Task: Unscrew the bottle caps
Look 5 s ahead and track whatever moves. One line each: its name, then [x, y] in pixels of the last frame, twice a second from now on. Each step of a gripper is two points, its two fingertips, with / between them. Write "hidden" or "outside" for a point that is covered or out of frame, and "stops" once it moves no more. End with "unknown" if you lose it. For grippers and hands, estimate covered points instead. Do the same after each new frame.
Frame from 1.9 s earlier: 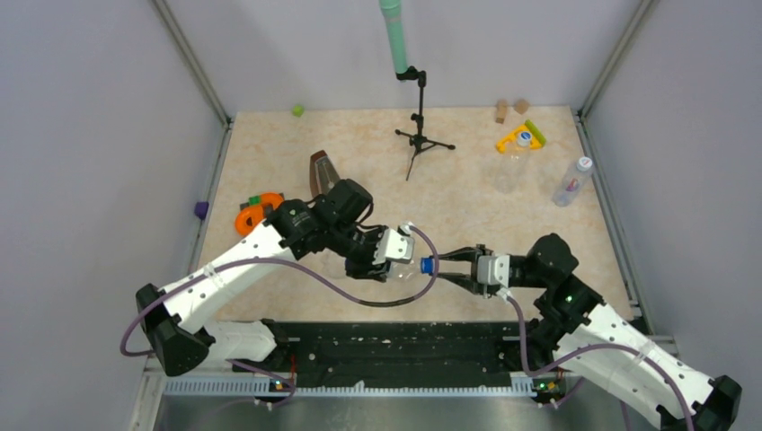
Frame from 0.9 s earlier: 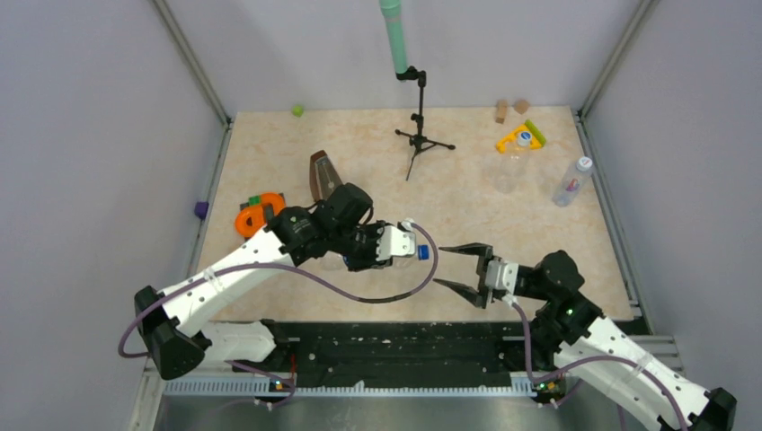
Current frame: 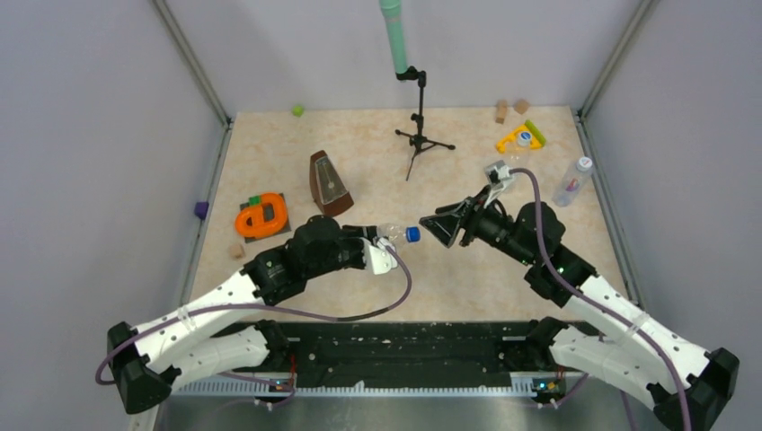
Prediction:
clear bottle with blue label: [369, 239] [366, 236] [364, 235] [363, 235] [367, 242] [379, 257] [380, 265] [377, 259] [365, 250] [368, 236] [368, 231]
blue bottle cap: [412, 235] [409, 232] [407, 231] [406, 231] [411, 236] [425, 253] [427, 262] [425, 255] [408, 243] [409, 226] [407, 219]
robot's left gripper: [376, 229]/[379, 243] [370, 224]/[372, 237] [368, 222]/[370, 235] [368, 222]/[371, 235] [376, 236]/[378, 250] [393, 257]/[392, 271] [392, 268]/[390, 282] [389, 258]/[388, 272] [367, 247]/[369, 260] [375, 223]/[379, 236] [372, 220]/[378, 232]
robot's right gripper: [422, 218]/[436, 209] [409, 223]/[415, 224] [408, 225]/[414, 226] [407, 229]/[411, 229] [412, 235]/[415, 233] [427, 255]/[429, 245] [427, 264]/[428, 252] [426, 258]/[430, 241] [432, 238]/[452, 218] [422, 216]/[442, 221] [435, 203]/[442, 218]

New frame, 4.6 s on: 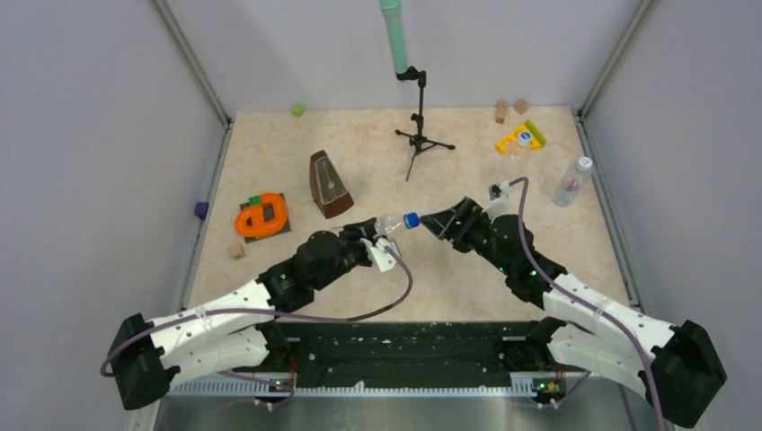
clear bottle with blue label: [370, 232] [367, 231] [370, 237] [368, 236] [367, 238] [366, 240] [368, 245] [371, 250] [371, 250] [367, 241] [369, 236]
blue bottle cap: [411, 220] [406, 219] [412, 230] [410, 227] [408, 231] [408, 234] [413, 240] [417, 247] [415, 245] [408, 232] [410, 228]
robot's left gripper: [376, 220]/[382, 232] [372, 220]/[378, 232] [378, 227]/[383, 239] [375, 224]/[379, 237] [373, 224]/[377, 236] [376, 231]/[380, 244] [382, 246]/[383, 260] [388, 257]/[387, 271] [386, 251]/[386, 265] [376, 233]/[379, 246] [376, 228]/[379, 241]
robot's right gripper: [422, 217]/[437, 226] [438, 201]/[444, 216] [414, 210]/[420, 219] [411, 218]/[418, 224] [409, 227]/[411, 229] [410, 233]/[414, 232] [415, 243]/[418, 238] [421, 253]/[423, 245] [428, 247]/[438, 230] [432, 235]/[444, 224] [430, 208]/[438, 212]

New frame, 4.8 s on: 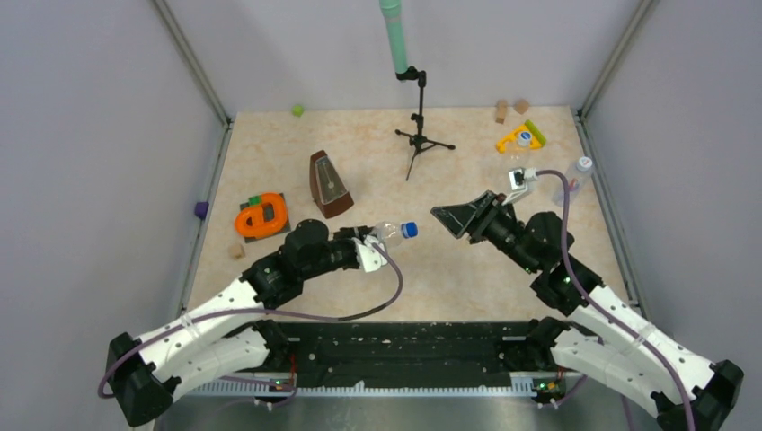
clear bottle with blue label: [369, 238] [369, 233] [368, 230] [368, 231] [370, 239] [377, 255] [369, 247] [352, 233] [341, 227] stops
blue bottle cap: [410, 230] [410, 226] [410, 224] [410, 226] [414, 235] [432, 251] [431, 233] [426, 218] hidden hidden hidden
robot's left gripper: [375, 230]/[379, 243] [375, 221]/[379, 234] [375, 221]/[379, 234] [375, 222]/[379, 234] [383, 236]/[385, 250] [392, 259]/[391, 273] [381, 239]/[384, 253] [352, 220]/[361, 232] [345, 218]/[355, 230] stops
robot's right gripper: [434, 207]/[444, 208] [419, 214]/[426, 220] [411, 218]/[417, 224] [411, 222]/[414, 224] [415, 234]/[419, 232] [431, 252]/[434, 245] [441, 228]/[447, 224] [400, 202]/[406, 200] [374, 190]/[380, 189] [378, 197]/[384, 194] [365, 227]/[371, 224]

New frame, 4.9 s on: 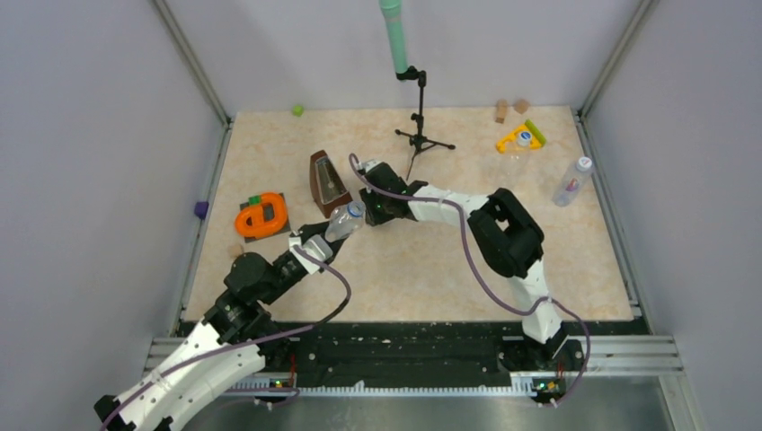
clear bottle with blue label: [338, 226] [331, 224] [334, 222] [342, 221] [352, 225] [355, 229] [358, 229] [366, 214] [375, 197] [375, 192] [373, 189]
robot's left gripper: [343, 217]/[352, 229] [337, 214]/[347, 226] [333, 213]/[344, 224] [345, 214]/[355, 226] [356, 221]/[364, 233] [360, 225]/[367, 237] [353, 212]/[374, 246] [332, 202]/[363, 229] [306, 203]/[344, 212] [295, 206]/[334, 212] [299, 208]/[338, 214]
robot's right gripper: [368, 222]/[374, 219] [355, 249]/[363, 244] [364, 233]/[378, 227] [392, 199]/[401, 191] [376, 213]/[384, 201] [371, 215]/[375, 209] [371, 215]/[375, 209] [377, 189]/[384, 185] [373, 172]/[381, 168] [367, 169]/[375, 165] [364, 167]/[372, 163]

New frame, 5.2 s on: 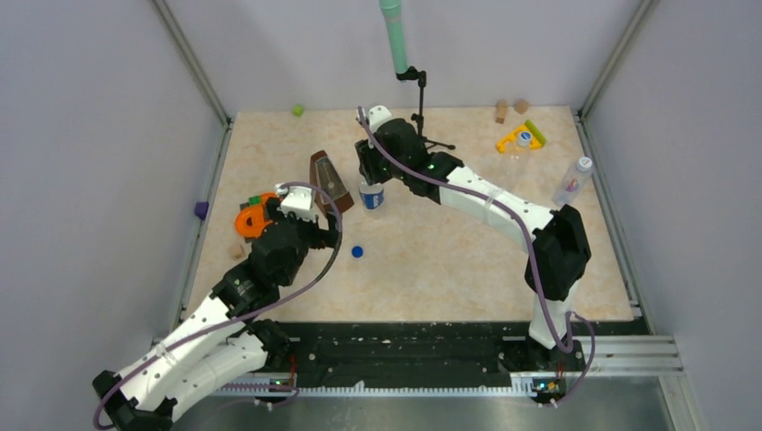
clear unlabelled bottle with white cap: [512, 166] [512, 166] [512, 166] [512, 166] [512, 166] [512, 166] [511, 166] [509, 166] [497, 172] [467, 197] [434, 232]
robot's left gripper: [301, 208]/[339, 215] [303, 208]/[341, 216] [305, 209]/[343, 217] [308, 210]/[345, 218] [314, 212]/[351, 221] [317, 212]/[352, 222] [322, 213]/[356, 225] [322, 213]/[356, 225] [321, 212]/[356, 224] [330, 201]/[364, 214] [372, 210]/[396, 233]
robot's right gripper: [361, 169]/[372, 163] [359, 172]/[374, 162] [359, 169]/[378, 158] [390, 141]/[415, 131] [495, 110]/[521, 113] [505, 127]/[531, 130] [516, 131]/[536, 135] [515, 137]/[526, 139] [511, 140]/[521, 141] [489, 174]/[496, 176] [466, 208]/[470, 208]

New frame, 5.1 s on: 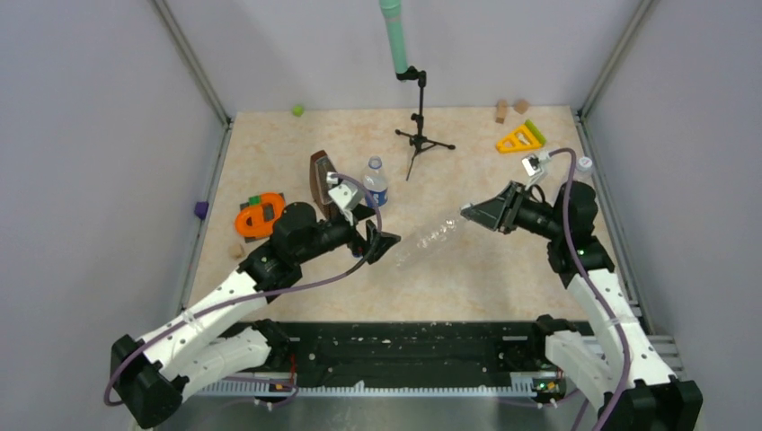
clear unlabelled bottle with white cap: [430, 237] [409, 245] [399, 248] [399, 248] [388, 242] [377, 246] [374, 246] stops
robot's left gripper: [377, 212]/[400, 236] [400, 224]/[413, 252] [410, 234]/[417, 256] [408, 235]/[416, 255] [396, 230]/[405, 252] [382, 235]/[388, 262] [379, 229]/[384, 256] [380, 230]/[385, 257] [380, 234]/[385, 261] stops
robot's right gripper: [462, 211]/[466, 211] [442, 215]/[444, 214] [434, 215]/[436, 213] [434, 216]/[435, 214] [432, 220]/[436, 216] [428, 229]/[431, 227] [424, 240]/[427, 238] [420, 238]/[422, 238] stops

